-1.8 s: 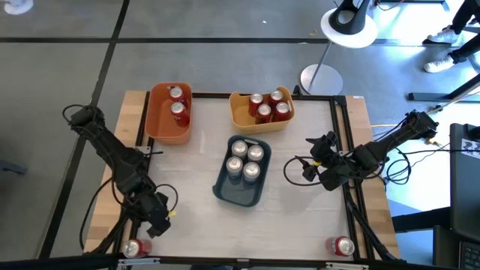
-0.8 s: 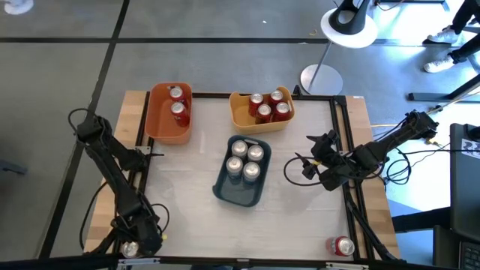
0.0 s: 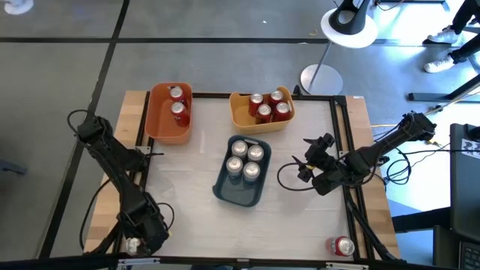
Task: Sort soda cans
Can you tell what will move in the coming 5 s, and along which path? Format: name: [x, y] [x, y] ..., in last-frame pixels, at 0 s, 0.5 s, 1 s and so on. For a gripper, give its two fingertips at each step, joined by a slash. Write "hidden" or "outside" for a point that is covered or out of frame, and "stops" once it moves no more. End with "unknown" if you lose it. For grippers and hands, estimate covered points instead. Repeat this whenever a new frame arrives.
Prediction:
red soda can: [138, 246] [146, 230] [151, 220] [163, 205] [170, 195] hidden hidden hidden hidden hidden hidden
robot's left gripper: [131, 237]/[141, 249] [147, 216]/[156, 227] [156, 204]/[165, 215] [166, 189]/[174, 199] [171, 178]/[179, 187] [178, 163]/[186, 172] [179, 162]/[187, 171] [178, 159]/[190, 171] [180, 165]/[190, 176] [176, 158]/[185, 168] [165, 109]/[178, 118]

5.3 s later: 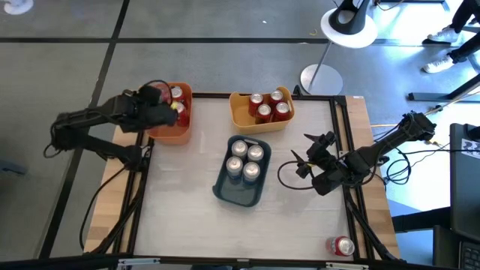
red soda can: [161, 94] hidden [177, 102] [177, 103] [176, 106] [175, 108] [174, 111] [173, 112] [173, 112] hidden [173, 111]
red soda can: [180, 115] [180, 115] [180, 117] [179, 124] [180, 125] stops
robot's left gripper: [150, 94]/[166, 100] [153, 91]/[169, 95] [158, 98]/[172, 101] [159, 102]/[173, 105] [167, 105]/[181, 109] [164, 107]/[178, 109] [165, 107]/[180, 110] [166, 94]/[181, 98] [187, 90]/[199, 100] [204, 112]/[212, 126] [212, 126]/[218, 141]
robot's right gripper: [292, 150]/[304, 135] [292, 151]/[304, 136] [291, 154]/[303, 140] [291, 155]/[302, 141] [291, 155]/[302, 141] [290, 155]/[302, 141] [290, 156]/[302, 141] [290, 161]/[300, 146] [287, 169]/[296, 154] [287, 168]/[297, 153] [286, 200]/[292, 188]

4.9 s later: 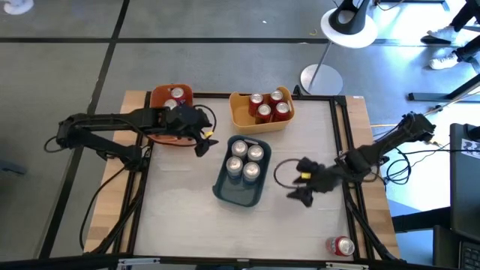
red soda can: [340, 246] [340, 246] [340, 246] hidden hidden [340, 246] [328, 239] [299, 218] [267, 189] [243, 168] [240, 162]
robot's left gripper: [212, 125]/[218, 141] [213, 130]/[218, 146] [215, 131]/[219, 147] [216, 130]/[220, 146] [216, 130]/[220, 146] [216, 130]/[220, 147] [216, 130]/[220, 147] [218, 138]/[220, 156] [220, 147]/[221, 162] [229, 155]/[229, 164] [230, 158]/[231, 165]
robot's right gripper: [287, 195]/[294, 183] [294, 204]/[303, 189] [321, 220]/[330, 204] [337, 244]/[349, 229] [336, 250]/[348, 235] [340, 254]/[350, 240] [337, 249]/[346, 238] [301, 223]/[308, 210] [268, 195]/[272, 180] [251, 177]/[255, 161] [244, 171]/[248, 155]

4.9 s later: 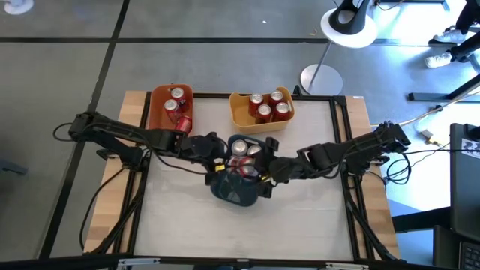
red soda can: [242, 167] [235, 151] [211, 129] [189, 113] [192, 113] [216, 125] [217, 128] stops
robot's left gripper: [231, 159]/[231, 166] [209, 151]/[210, 158] [183, 125]/[184, 132] [182, 122]/[184, 129] [184, 120]/[186, 127] [184, 117]/[187, 124] [184, 115]/[187, 123] [181, 106]/[188, 116] [174, 101]/[187, 108] [173, 114]/[186, 119] [176, 121]/[189, 124]
robot's right gripper: [245, 173]/[248, 157] [237, 158]/[242, 142] [212, 135]/[217, 121] [191, 117]/[196, 105] [196, 116]/[199, 103] [215, 128]/[217, 116] [215, 133]/[218, 119] [215, 130]/[217, 114] [241, 103]/[242, 87] [249, 94]/[249, 79] [250, 97]/[248, 83]

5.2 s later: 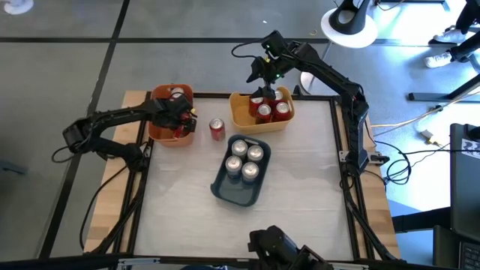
red soda can: [181, 127] [185, 124] [185, 124] [184, 124] [184, 123] [188, 116] [194, 110] [200, 111] [200, 111] [199, 108] [193, 105]
robot's left gripper: [174, 125]/[187, 127] [177, 129]/[189, 131] [176, 128]/[189, 130] [178, 128]/[188, 130] [179, 123]/[189, 124] [181, 113]/[189, 116] [193, 105]/[197, 114] [197, 103]/[200, 115] [198, 102]/[200, 114] [190, 104]/[194, 116] [172, 98]/[179, 107]
robot's right gripper: [250, 98]/[248, 83] [250, 98]/[248, 83] [251, 99]/[249, 84] [251, 99]/[249, 85] [251, 99]/[249, 85] [246, 103]/[244, 89] [229, 111]/[224, 96] [203, 114]/[201, 98] [196, 114]/[195, 100] [196, 112]/[196, 99] [191, 104]/[193, 89]

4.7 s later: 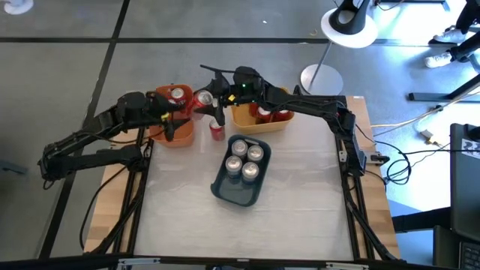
red soda can: [199, 106] [190, 104] [188, 113] [186, 122] [180, 127] [175, 131] [171, 133] stops
robot's left gripper: [184, 106]/[189, 117] [158, 86]/[168, 93] [160, 84]/[171, 92] [162, 85]/[173, 93] [162, 86]/[173, 94] [162, 88]/[173, 95] [162, 90]/[173, 98] [161, 94]/[172, 101] [163, 99]/[174, 107] [151, 120]/[162, 126] [146, 123]/[156, 131]
robot's right gripper: [195, 108]/[195, 94] [187, 106]/[189, 91] [174, 109]/[177, 95] [181, 125]/[183, 112] [184, 131]/[185, 118] [183, 134]/[185, 118] [184, 132]/[186, 117] [185, 120]/[187, 102] [218, 119]/[217, 102] [209, 129]/[207, 113] [209, 132]/[207, 116]

